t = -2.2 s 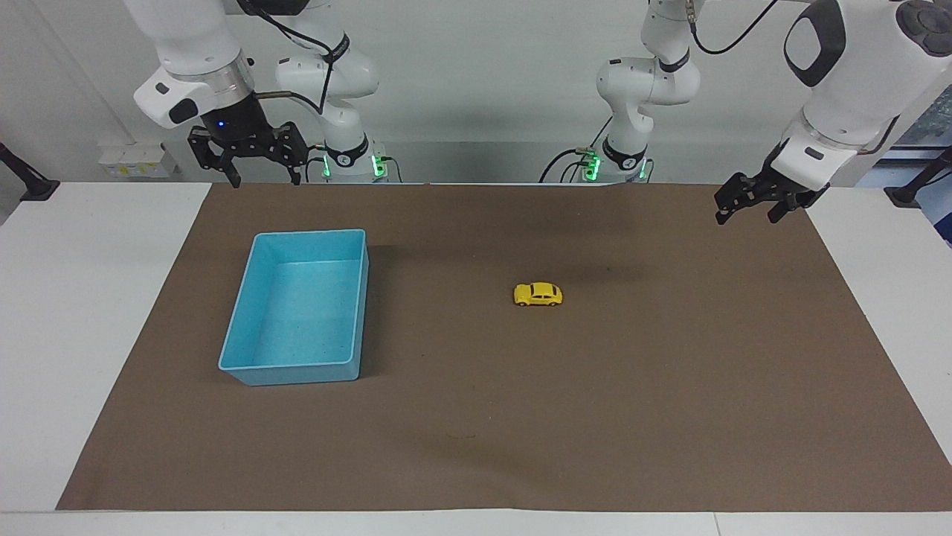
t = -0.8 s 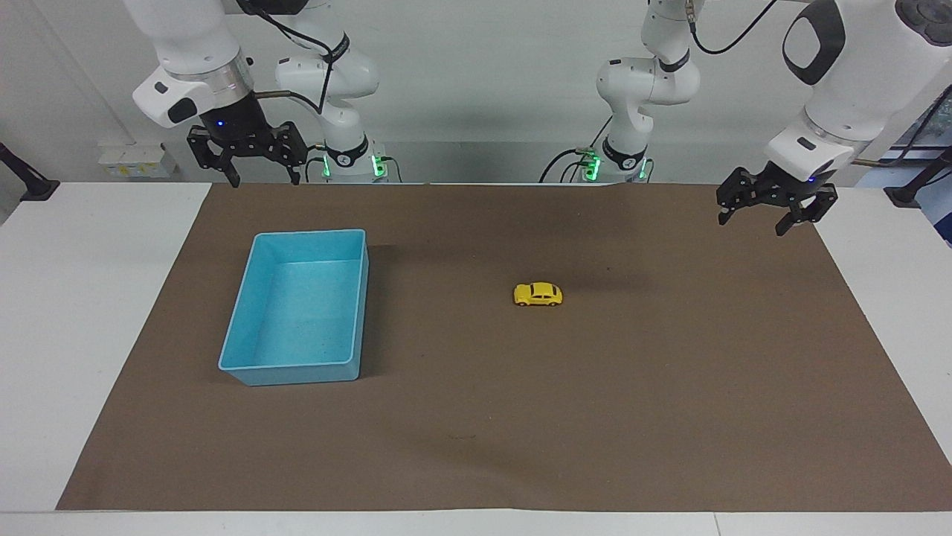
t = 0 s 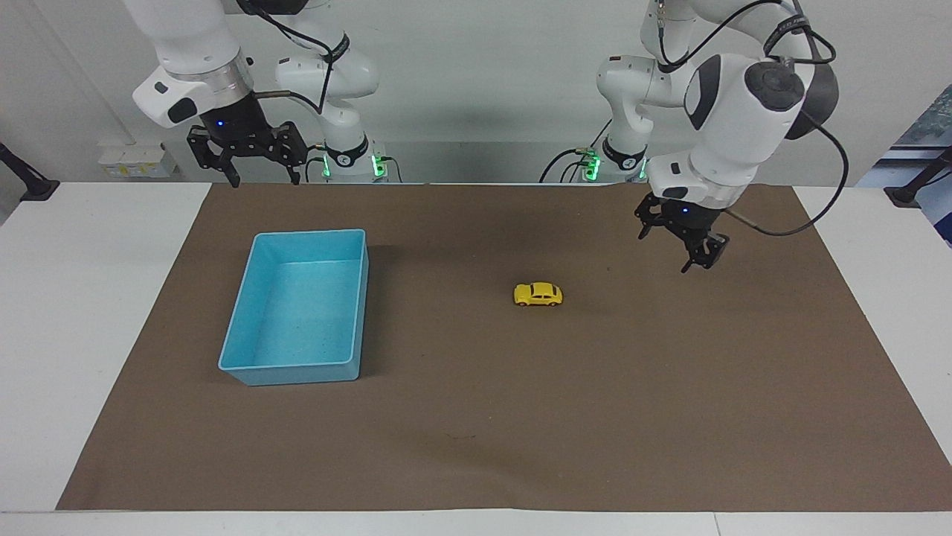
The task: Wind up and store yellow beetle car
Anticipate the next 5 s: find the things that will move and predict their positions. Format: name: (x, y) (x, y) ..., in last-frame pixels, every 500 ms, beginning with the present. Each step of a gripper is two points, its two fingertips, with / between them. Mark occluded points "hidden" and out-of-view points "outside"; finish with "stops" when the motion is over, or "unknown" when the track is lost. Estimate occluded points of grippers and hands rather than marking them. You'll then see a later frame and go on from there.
yellow beetle toy car: (538, 295) (538, 295) (538, 295) (538, 295) (538, 294) (538, 293) (533, 294) (525, 290) (542, 291) (570, 292) (591, 293)
robot's left gripper: (646, 238)/(686, 268) (574, 271)/(599, 303) (552, 274)/(564, 307) (541, 274)/(550, 305) (529, 281)/(536, 305) (531, 287)/(535, 301) (527, 289)/(531, 303) (514, 283)/(516, 297) (534, 284)/(537, 298) (567, 286)/(571, 300) (586, 286)/(590, 301)

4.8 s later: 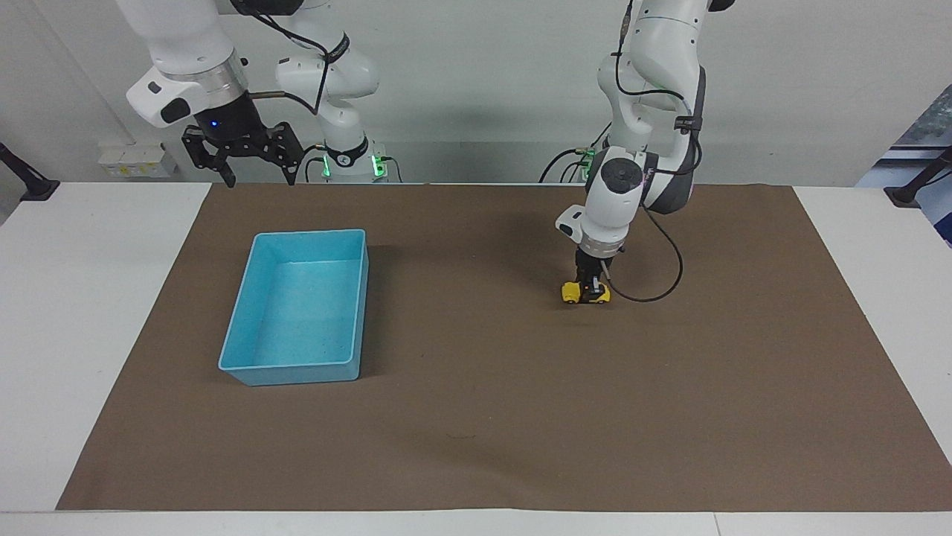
yellow beetle toy car: (586, 293) (596, 292) (543, 289) (406, 286) (397, 284) stops
robot's left gripper: (580, 286)/(584, 301) (591, 283)/(595, 302) (605, 271)/(621, 306) (641, 275)/(683, 300) (696, 280)/(743, 279) (720, 235)/(768, 233) (718, 227)/(766, 224) (728, 205)/(776, 202) (736, 197)/(783, 193) stops
robot's right gripper: (234, 183)/(290, 181) (234, 183)/(290, 181) (234, 183)/(290, 181) (233, 186)/(289, 184) (259, 189)/(315, 178) (311, 193)/(346, 161) (348, 222)/(361, 185) (381, 254)/(383, 219) (386, 267)/(387, 235) (387, 284)/(386, 253) (391, 303)/(390, 279)

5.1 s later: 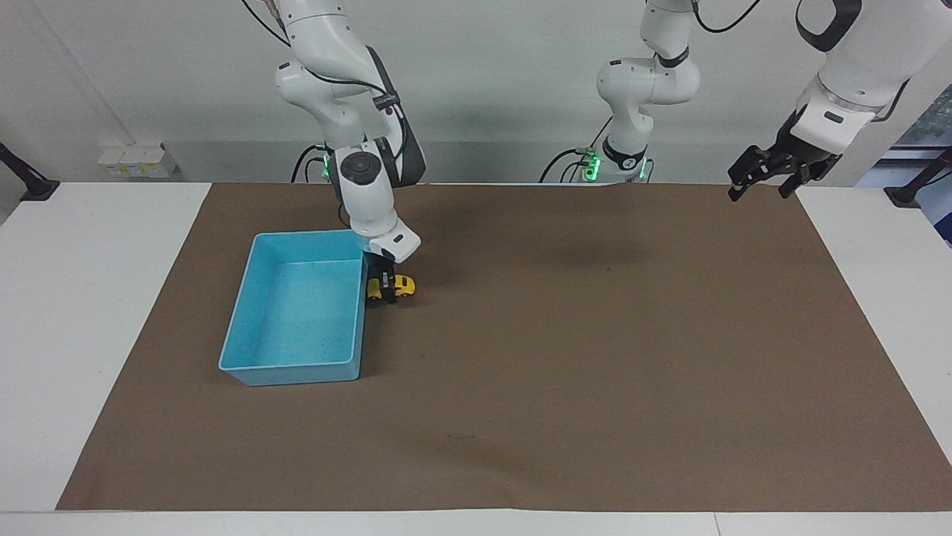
yellow beetle toy car: (391, 287) (403, 289) (396, 277) (326, 283) (308, 292) (313, 311) (315, 316) stops
robot's right gripper: (392, 302)/(390, 280) (405, 298)/(403, 283) (398, 287)/(396, 270) (325, 294)/(326, 277) (307, 302)/(310, 284) (311, 320)/(314, 303) (310, 325)/(316, 298) (292, 309)/(308, 271) (268, 257)/(300, 221) (256, 230)/(295, 196) (248, 224)/(296, 195)

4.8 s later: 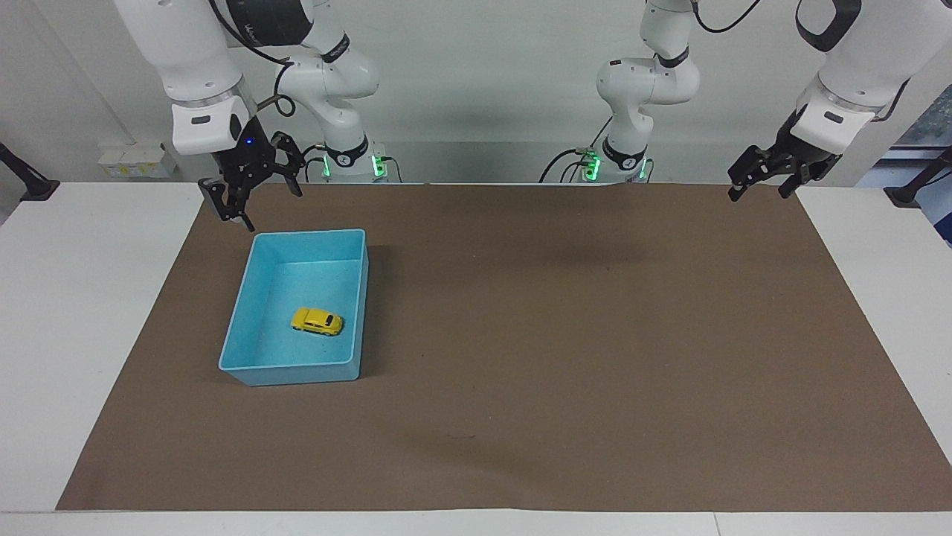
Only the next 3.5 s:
robot's right gripper: (251, 227)/(295, 196) (234, 216)/(287, 193) (239, 184)/(293, 184) (246, 179)/(300, 184) (243, 179)/(296, 185) (234, 179)/(288, 185) stops

